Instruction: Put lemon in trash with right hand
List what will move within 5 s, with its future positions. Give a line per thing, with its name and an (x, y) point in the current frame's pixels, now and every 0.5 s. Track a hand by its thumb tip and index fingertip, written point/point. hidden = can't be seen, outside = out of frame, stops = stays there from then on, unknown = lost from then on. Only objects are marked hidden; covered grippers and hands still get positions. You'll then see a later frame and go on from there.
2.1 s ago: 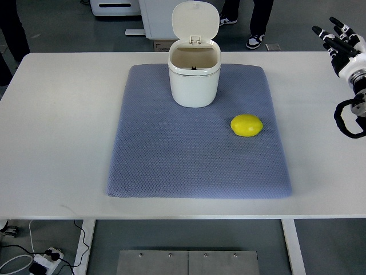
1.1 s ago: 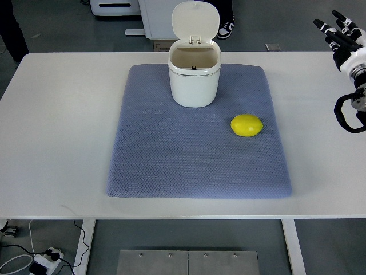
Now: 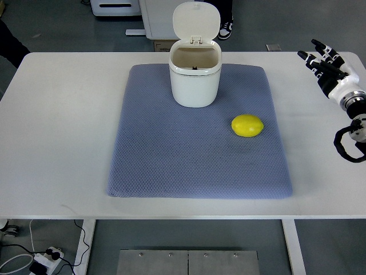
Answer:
yellow lemon: (246, 125) (246, 125) (246, 125) (246, 125) (246, 125) (246, 125) (246, 125) (246, 125) (246, 125) (247, 126) (256, 118)
black and white robot hand: (299, 53)/(313, 41) (308, 63)/(317, 38) (287, 108)/(286, 76) (276, 128)/(270, 95) (260, 136)/(253, 103) (252, 134)/(246, 103) (250, 135)/(244, 105) (250, 138)/(243, 108) (245, 142)/(238, 114) (245, 137)/(238, 114) (254, 129)/(247, 106)

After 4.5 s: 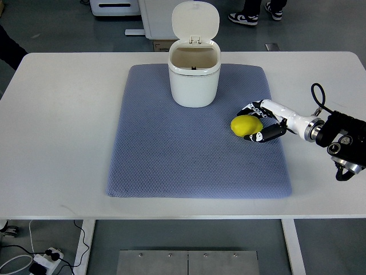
yellow lemon: (246, 126) (256, 118) (268, 99) (273, 61) (239, 42) (206, 42) (196, 45) (196, 51) (196, 58) hidden hidden
black and white robot hand: (245, 137)/(238, 115) (253, 129)/(247, 107) (265, 110)/(260, 87) (269, 72)/(264, 47) (235, 54)/(230, 29) (202, 52)/(200, 29) (190, 53)/(191, 31) (191, 57)/(193, 35) (191, 59)/(191, 36) (192, 64)/(193, 37) (203, 67)/(202, 39)

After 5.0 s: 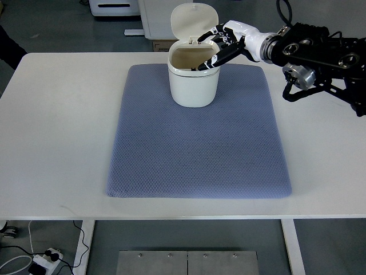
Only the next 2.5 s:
black and white robot hand: (199, 68)/(198, 40) (244, 54)/(244, 23) (291, 36)/(300, 5) (311, 29)/(320, 14) (313, 31)/(321, 26) (299, 38)/(306, 35)

